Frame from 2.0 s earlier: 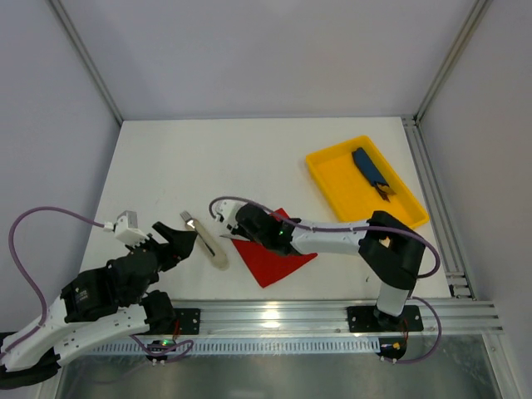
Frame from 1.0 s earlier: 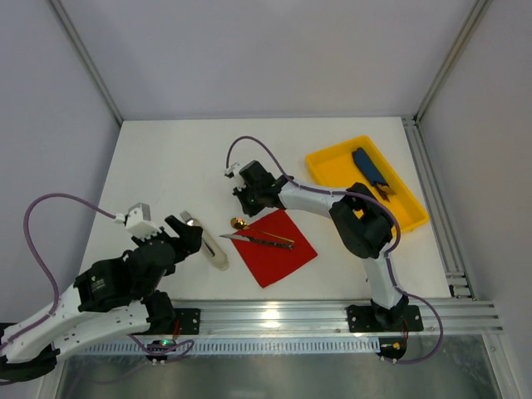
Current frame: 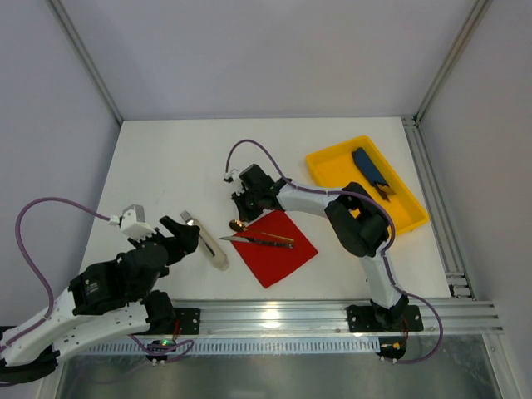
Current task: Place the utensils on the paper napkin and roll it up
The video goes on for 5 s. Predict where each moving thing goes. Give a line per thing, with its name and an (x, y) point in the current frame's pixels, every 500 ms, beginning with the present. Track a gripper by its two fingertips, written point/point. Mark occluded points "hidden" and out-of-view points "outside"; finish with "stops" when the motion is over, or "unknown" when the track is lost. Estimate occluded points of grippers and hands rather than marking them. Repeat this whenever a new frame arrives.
robot's right gripper: (241, 221)/(241, 221) (241, 224)/(241, 224) (236, 226)/(243, 217) (230, 232)/(238, 215) (231, 238)/(239, 223) (231, 237)/(236, 226) (232, 236)/(236, 227) (231, 238)/(236, 229) (232, 242)/(237, 231) (229, 233)/(238, 219) (255, 217)/(255, 217)

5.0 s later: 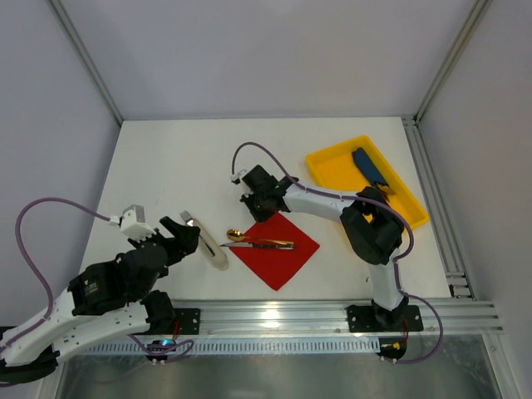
gold spoon: (258, 239) (258, 239) (258, 239) (259, 232) stops
silver knife: (258, 245) (258, 245) (258, 245) (258, 239) stops
robot's left gripper: (177, 238)/(198, 228) (177, 238)/(198, 228) (177, 238)/(198, 228) (177, 238)/(198, 228) (177, 238)/(198, 228) (172, 238)/(193, 227) (159, 241)/(179, 227) (157, 240)/(179, 227) (157, 241)/(179, 228) (153, 243)/(173, 230) (150, 242)/(170, 230)
robot's right gripper: (256, 220)/(256, 220) (258, 226)/(258, 226) (261, 220)/(261, 220) (264, 213)/(264, 213) (267, 207)/(267, 207) (226, 205)/(229, 203) (199, 222)/(202, 220) (195, 227)/(199, 225) (194, 230)/(198, 228) (193, 229)/(194, 229) (193, 226)/(193, 226)

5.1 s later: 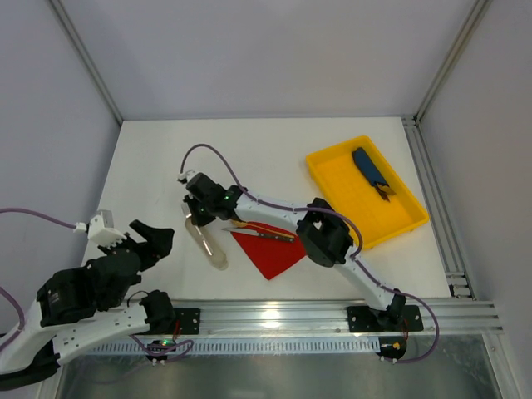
silver fork: (197, 229) (207, 215) (220, 226) (233, 236) (245, 247) (250, 245) (254, 241) (257, 237) (250, 226) (244, 219) (243, 215)
robot's left gripper: (151, 241)/(172, 229) (163, 236)/(185, 224) (195, 224)/(218, 215) (206, 227)/(227, 217) (207, 230)/(226, 213) (219, 225)/(243, 217) (214, 230)/(236, 220) (221, 232)/(241, 218) (217, 239)/(238, 230) (226, 238)/(249, 239) (226, 234)/(247, 234)
robot's right gripper: (195, 223)/(195, 222) (205, 210)/(205, 210) (233, 231)/(233, 231) (243, 241)/(243, 241) (245, 242)/(245, 242) (253, 243)/(253, 243) (257, 236)/(257, 236) (256, 233)/(256, 233) (248, 215)/(248, 215) (242, 208)/(242, 208) (242, 210)/(242, 210)

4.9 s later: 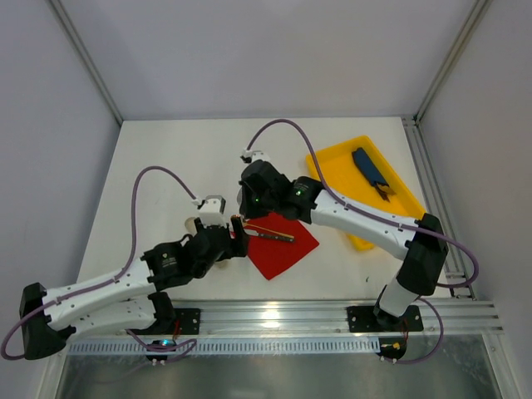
silver fork: (243, 215) hidden hidden (243, 212) (242, 211) (239, 210) stops
robot's left gripper: (226, 236)/(248, 236) (229, 232)/(245, 233) (234, 231)/(247, 233) (241, 230)/(242, 230) (241, 231)/(241, 231) (235, 232)/(235, 232) (239, 232)/(239, 232) (239, 233)/(239, 233) (236, 232)/(236, 232) (235, 231)/(235, 231) (230, 231)/(244, 232)
robot's right gripper: (242, 211)/(242, 211) (243, 205)/(243, 205) (245, 204)/(245, 204) (245, 203)/(245, 203) (239, 207)/(248, 205) (244, 203)/(258, 201) (228, 209)/(235, 207) (229, 211)/(237, 208) (236, 211)/(245, 208) (231, 210)/(240, 209) (229, 204)/(229, 204)

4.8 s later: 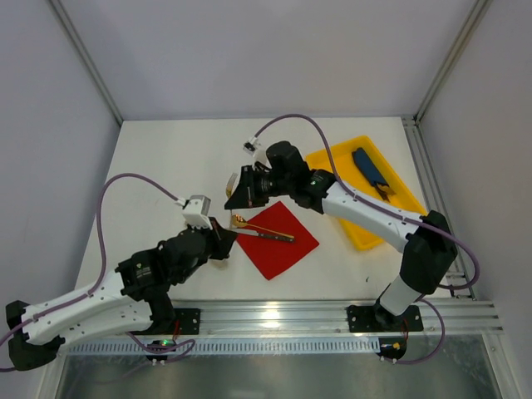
silver fork: (231, 204) (251, 210) (261, 223) (262, 231) (262, 233) (260, 237) stops
robot's left gripper: (235, 233)/(235, 233) (215, 230)/(236, 230) (182, 228)/(199, 225) (179, 229)/(198, 225) stops
robot's right gripper: (228, 206)/(229, 206) (244, 204)/(244, 204) (258, 223)/(259, 222) (264, 228)/(265, 228) (261, 236)/(261, 235) (259, 236)/(259, 236) (259, 240)/(259, 239) (258, 239)/(258, 239) (258, 239)/(258, 237) (256, 241)/(257, 238) (252, 239)/(253, 234)

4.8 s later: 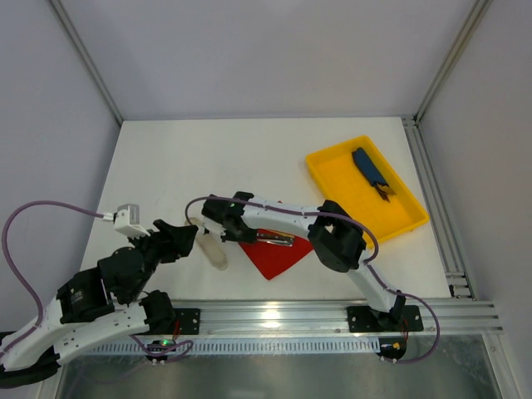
robot's left gripper: (178, 229)/(196, 226) (178, 231)/(197, 227) (207, 234)/(230, 233) (223, 238)/(246, 237) (226, 239)/(248, 238) (226, 239)/(249, 238) (227, 239)/(250, 239) (227, 240)/(250, 239) (228, 240)/(251, 239) (231, 241)/(253, 241) (233, 243)/(255, 243)
robot's right gripper: (254, 240)/(254, 236) (258, 220)/(262, 213) (303, 225)/(329, 215) (310, 239)/(330, 241) (306, 241)/(321, 244) (308, 242)/(319, 244) (312, 240)/(322, 242) (312, 240)/(319, 242) (314, 242)/(318, 243) (312, 243)/(312, 243) (296, 233)/(296, 233)

